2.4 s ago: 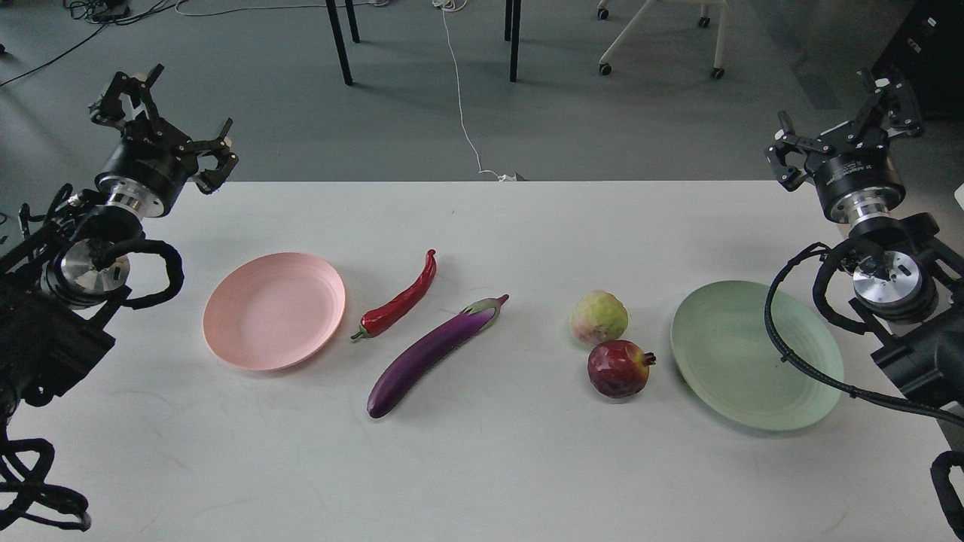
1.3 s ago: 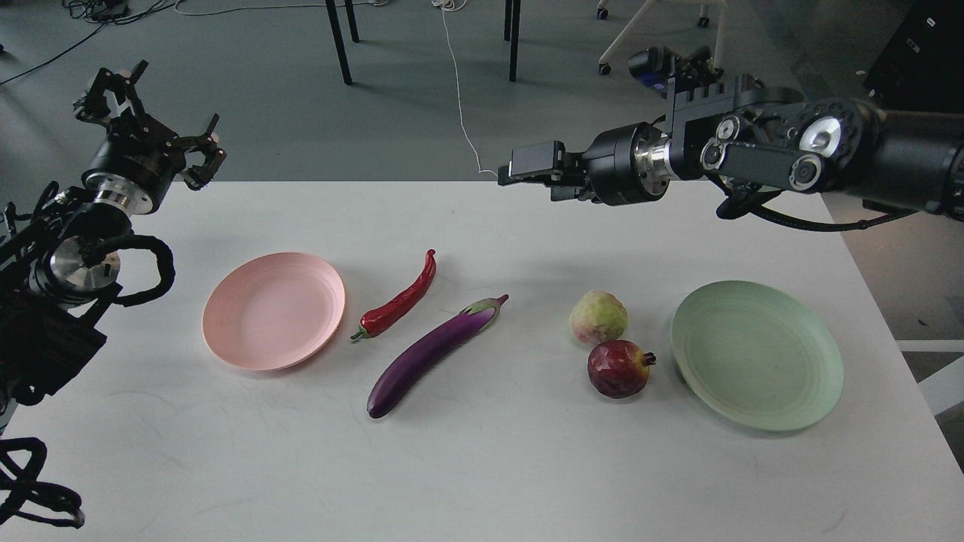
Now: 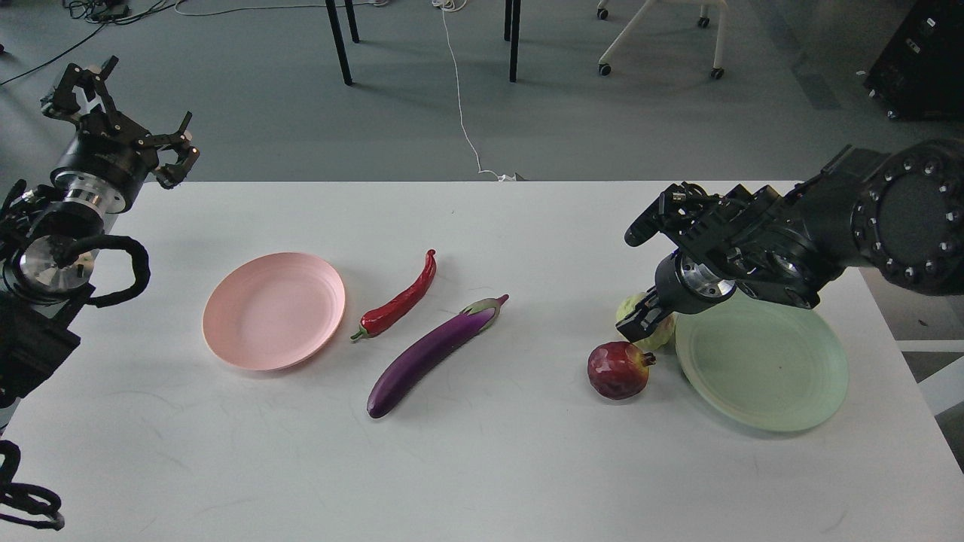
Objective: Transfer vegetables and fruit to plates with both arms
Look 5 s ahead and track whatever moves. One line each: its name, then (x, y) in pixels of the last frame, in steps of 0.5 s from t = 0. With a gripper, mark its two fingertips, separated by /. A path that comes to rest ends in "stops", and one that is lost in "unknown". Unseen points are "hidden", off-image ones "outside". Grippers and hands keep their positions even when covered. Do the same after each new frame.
yellow-green peach: (645, 321) (702, 317) (753, 325) stops
dark red pomegranate: (619, 369) (619, 369) (619, 369) (619, 369) (619, 369) (609, 348) (707, 323) (732, 353) (743, 375) stops
robot's left gripper: (110, 65)/(182, 111) (99, 62)/(172, 109) (104, 63)/(176, 109) (98, 61)/(171, 108) (98, 63)/(171, 110) (89, 61)/(163, 109) (78, 58)/(153, 106) (77, 53)/(153, 102) (74, 6)/(155, 61) outside/(251, 29) (438, 135)/(409, 165)
robot's right gripper: (628, 328)/(649, 305) (645, 274)/(670, 258) (729, 332)/(776, 306) (679, 271)/(727, 243) (583, 368)/(619, 333) (606, 372)/(626, 351) (691, 332)/(715, 311) (729, 400)/(770, 369) (685, 237)/(734, 231) (747, 22)/(764, 67) (866, 25)/(798, 88)

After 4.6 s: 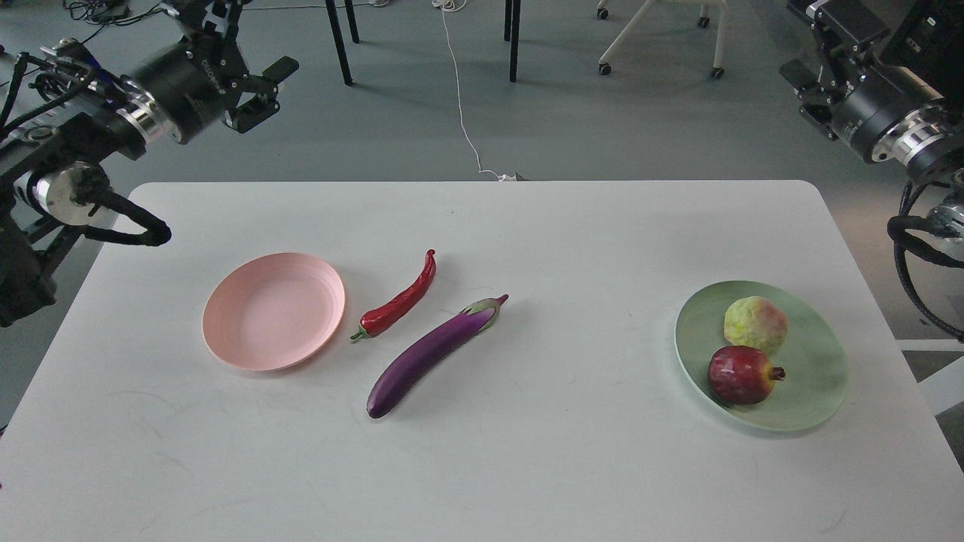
purple eggplant: (432, 352) (432, 352) (432, 352) (413, 333) (337, 269) (241, 299) (244, 291) (252, 295) stops
red chili pepper: (399, 301) (399, 301) (399, 301) (399, 301) (399, 301) (399, 301) (399, 301) (399, 301) (405, 293) (423, 267) (275, 284)
robot's left gripper: outside/(285, 54) (467, 209)/(428, 212) (460, 351)/(435, 314) (425, 359)/(420, 352) (337, 273)/(332, 269) (258, 320)/(219, 301) (282, 277)/(242, 259) (401, 284)/(371, 257) (404, 304)/(395, 295) (431, 285)/(425, 280) (270, 293)/(262, 287)
robot's right gripper: (781, 2)/(776, 62) (850, 54)/(777, 108) (878, 83)/(792, 111) (892, 114)/(807, 140) (903, 126)/(818, 151) (896, 141)/(814, 165) (905, 149)/(823, 174) (905, 156)/(823, 180) (913, 161)/(831, 185) (919, 161)/(837, 185) (908, 164)/(826, 188)

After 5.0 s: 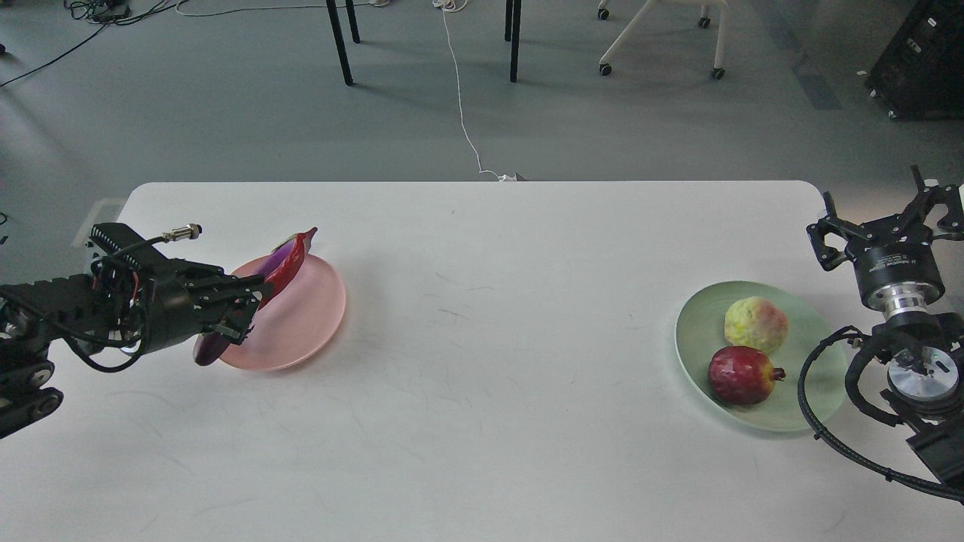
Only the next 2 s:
red chili pepper: (271, 285) (304, 316) stops
robot's left gripper: (270, 295)/(261, 289) (305, 315)/(265, 286) (304, 147)/(277, 175) outside/(234, 57) (124, 49)/(198, 95)
robot's right gripper: (907, 164)/(826, 188) (912, 163)/(830, 187) (923, 159)/(839, 183) outside/(877, 105) (883, 64)/(800, 97)

